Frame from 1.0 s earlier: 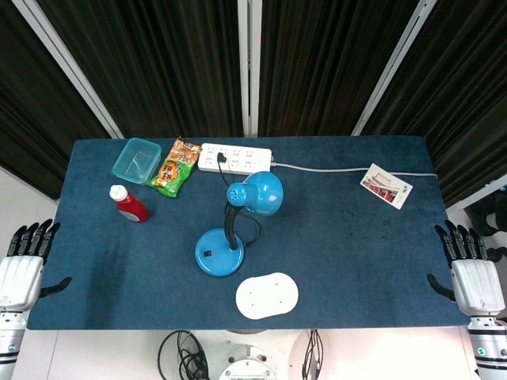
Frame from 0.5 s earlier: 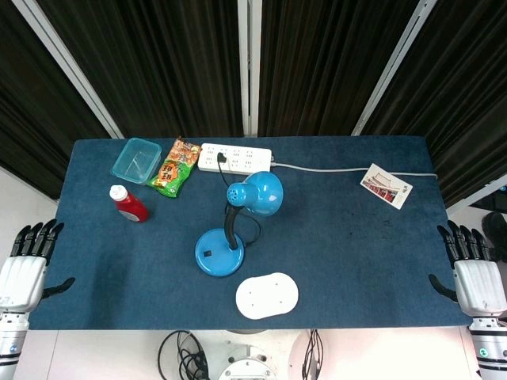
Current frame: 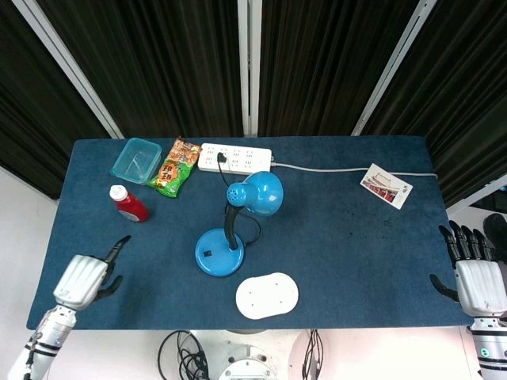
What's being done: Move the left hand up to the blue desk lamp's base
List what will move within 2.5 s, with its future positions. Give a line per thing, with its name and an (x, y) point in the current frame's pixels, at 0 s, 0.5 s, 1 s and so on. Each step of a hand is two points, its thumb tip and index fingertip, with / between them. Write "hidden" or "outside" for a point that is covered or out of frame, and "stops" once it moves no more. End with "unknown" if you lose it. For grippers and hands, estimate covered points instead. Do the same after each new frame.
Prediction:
left robot hand: (121, 277)/(129, 237) (173, 282)/(192, 249) (185, 281)/(210, 253) (186, 281)/(210, 253) (182, 276)/(204, 248) (171, 260)/(182, 226)

